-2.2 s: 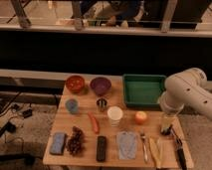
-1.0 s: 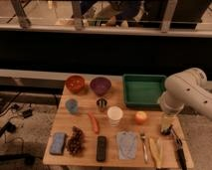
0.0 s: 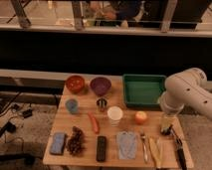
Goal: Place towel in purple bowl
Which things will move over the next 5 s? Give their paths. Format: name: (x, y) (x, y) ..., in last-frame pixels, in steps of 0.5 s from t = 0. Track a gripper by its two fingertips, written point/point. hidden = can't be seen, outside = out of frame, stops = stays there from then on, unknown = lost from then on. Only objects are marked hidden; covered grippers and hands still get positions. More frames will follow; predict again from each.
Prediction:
robot's right gripper: (164, 126)/(158, 102) (164, 126)/(158, 102) (164, 126)/(158, 102) (164, 126)/(158, 102) (164, 126)/(158, 102) (164, 126)/(158, 102) (164, 126)/(158, 102) (156, 131)/(149, 105) (149, 141)/(139, 114) (141, 150)/(129, 123) (133, 156)/(120, 129)

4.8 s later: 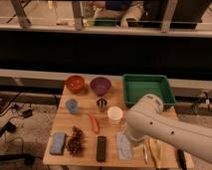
light blue towel: (127, 145) (127, 145) (127, 145) (127, 145) (127, 145) (127, 145) (128, 143) (129, 142) (128, 135) (124, 125) (112, 118)
robot's right gripper: (136, 155)/(122, 128) (131, 154)/(118, 129) (130, 157)/(117, 132) (128, 158)/(116, 134) (128, 158)/(116, 135) (128, 155)/(119, 136) (126, 147)/(123, 141) (126, 144)/(125, 143) (123, 137)/(123, 136) (121, 126)/(120, 124) (109, 118)/(108, 117)

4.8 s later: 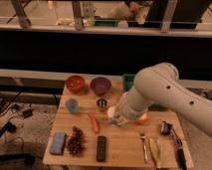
light blue towel: (121, 118) (98, 119) (88, 114) (80, 109) (79, 107) (82, 104) (90, 98) (97, 92) (105, 86) (112, 81) (113, 76)
robot's right gripper: (117, 120)/(116, 118) (96, 121)/(95, 119) (82, 119)/(81, 118) (75, 111)/(74, 110) (75, 108)/(74, 107) (75, 108)/(74, 107) (83, 102)/(82, 101) (92, 93)/(92, 92) (103, 87)/(102, 86) (108, 83)/(107, 81) (109, 77)/(108, 76)

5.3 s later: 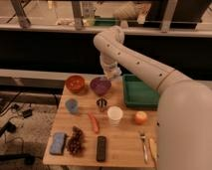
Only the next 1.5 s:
light blue towel: (111, 74) (107, 75) (103, 76) (99, 76)
robot's right gripper: (107, 77)/(107, 76) (104, 73)/(104, 72) (96, 78)/(96, 77) (95, 78)/(95, 77)

